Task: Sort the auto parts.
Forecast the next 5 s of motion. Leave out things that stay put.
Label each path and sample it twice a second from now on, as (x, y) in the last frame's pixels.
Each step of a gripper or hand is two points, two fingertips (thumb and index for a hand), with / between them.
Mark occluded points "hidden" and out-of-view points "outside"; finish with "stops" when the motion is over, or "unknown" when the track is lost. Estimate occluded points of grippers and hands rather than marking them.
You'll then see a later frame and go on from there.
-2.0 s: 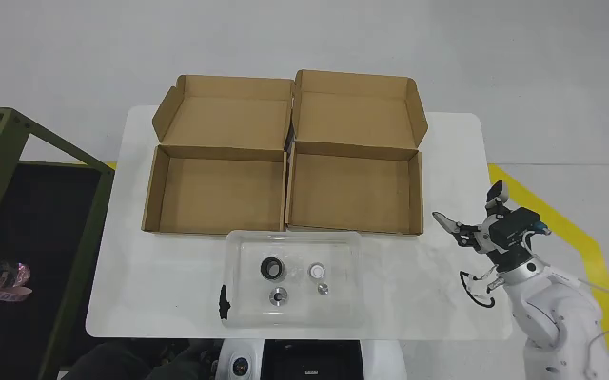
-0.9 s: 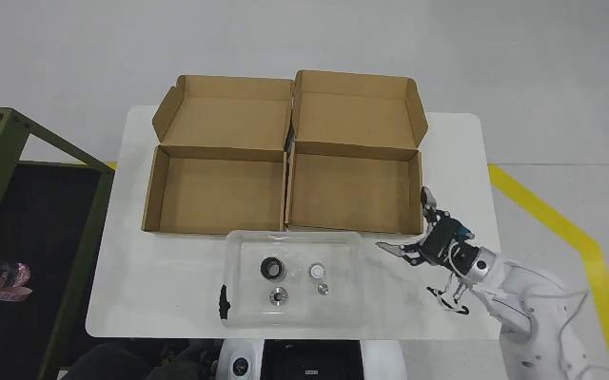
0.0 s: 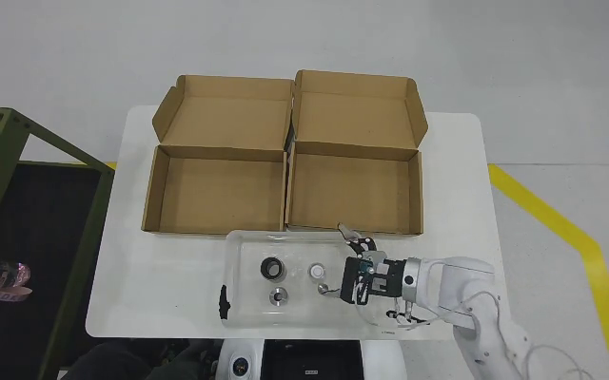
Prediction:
small white bottle: (317, 272) (317, 272) (317, 272) (316, 272) (313, 272) (310, 268) (320, 253) (335, 230) (331, 204) (319, 186) (315, 179)
robot's right gripper: (324, 296)/(337, 227) (309, 310)/(315, 241) (308, 300)/(311, 249) (308, 291)/(312, 248) (305, 280)/(306, 261) (300, 279)/(301, 257) (309, 267)/(312, 242) (334, 240)/(339, 216) (322, 213)/(328, 191) (308, 188)/(314, 170) (306, 178)/(313, 162)

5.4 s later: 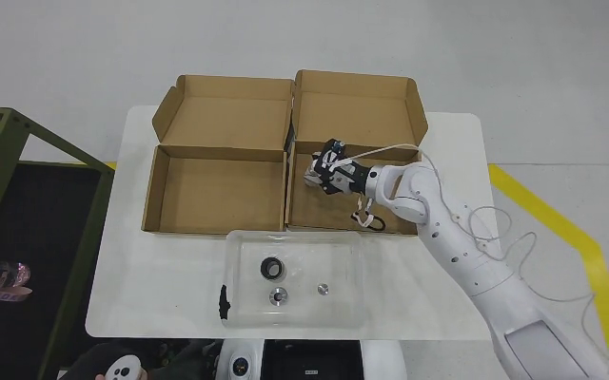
white handheld controller: (124, 370) (110, 375) hidden hidden hidden hidden hidden hidden hidden hidden hidden
robot's right gripper: (305, 175)/(312, 160) (297, 184)/(316, 145) (303, 194)/(325, 133) (313, 240)/(327, 170) (317, 287)/(319, 215) (319, 309)/(314, 241) (328, 313)/(318, 249) (329, 313)/(317, 250) (325, 310)/(313, 258) (322, 303)/(312, 266) (321, 297)/(315, 274)

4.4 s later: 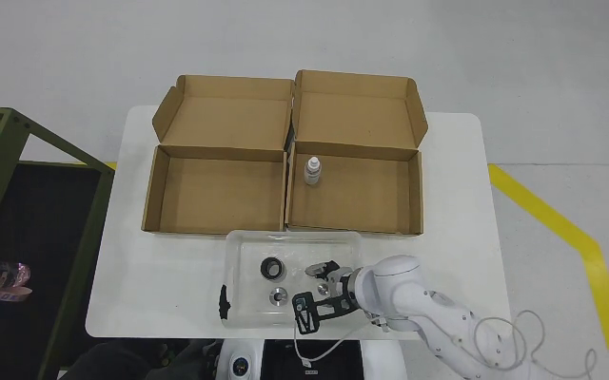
small silver metal fitting: (323, 289) (323, 289) (316, 279) (310, 269) (304, 258) (304, 249) (307, 237) (315, 220) hidden hidden hidden
robot's right gripper: (322, 305)/(312, 264) (322, 298)/(315, 272) (318, 292)/(315, 282) (305, 282)/(303, 271) (296, 260)/(296, 249) (295, 250)/(296, 238) (298, 240)/(300, 228) (309, 223)/(311, 211) (318, 204)/(320, 193) (324, 193)/(325, 183) (329, 188)/(330, 179)

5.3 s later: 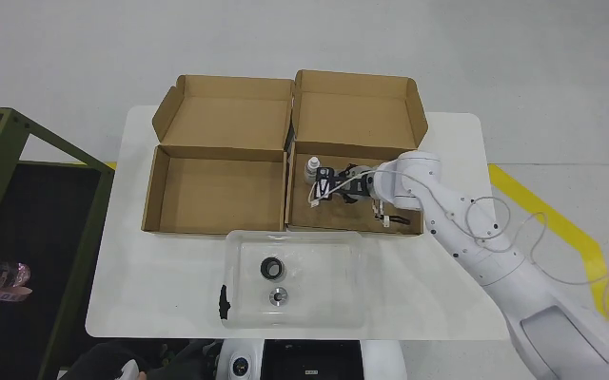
robot's right gripper: (332, 188)/(333, 179) (329, 194)/(332, 169) (328, 198)/(334, 164) (331, 198)/(343, 159) (317, 237)/(328, 191) (293, 276)/(298, 218) (277, 298)/(276, 240) (268, 300)/(263, 248) (269, 291)/(267, 241) (270, 288)/(268, 241) (266, 283)/(264, 252)

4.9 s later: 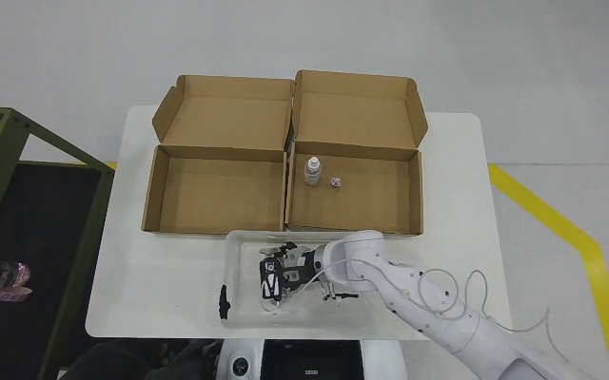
black cylindrical bushing: (272, 269) (262, 271) (263, 264) (264, 257) (261, 244) (253, 224) (248, 203) (244, 182) (245, 174) hidden hidden
white handheld controller: hidden hidden hidden hidden hidden hidden hidden (57, 361) (65, 356) (69, 355) (61, 358)
human hand: outside outside outside outside outside outside outside (33, 366)/(80, 353) (43, 357)/(86, 347) (50, 356)/(91, 346) (42, 360)/(83, 348)
robot's right gripper: (268, 286)/(265, 248) (261, 284)/(259, 256) (260, 280)/(259, 251) (261, 273)/(261, 241) (258, 265)/(259, 233) (249, 247)/(252, 215) (240, 214)/(247, 184) (238, 197)/(245, 170) (243, 188)/(251, 163) (247, 188)/(254, 164) (247, 190)/(257, 155)

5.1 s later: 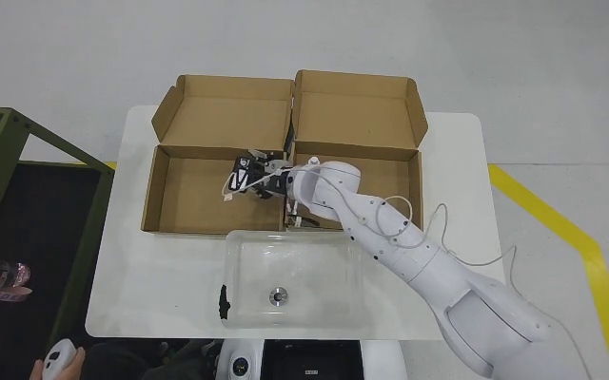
silver metal flange: (278, 296) (278, 296) (278, 296) hidden (278, 296) (278, 296) (278, 296) (278, 296) (270, 288) (262, 272) (262, 252)
white handheld controller: (59, 359) (31, 376) hidden hidden hidden hidden hidden hidden hidden hidden hidden
robot's right gripper: (244, 190)/(255, 150) (229, 204)/(239, 157) (231, 252)/(236, 198) (251, 292)/(253, 230) (271, 308)/(270, 248) (274, 314)/(272, 257) (275, 316)/(270, 262) (272, 305)/(269, 273) (263, 297)/(262, 278) (255, 282)/(254, 262) (255, 258)/(257, 235)

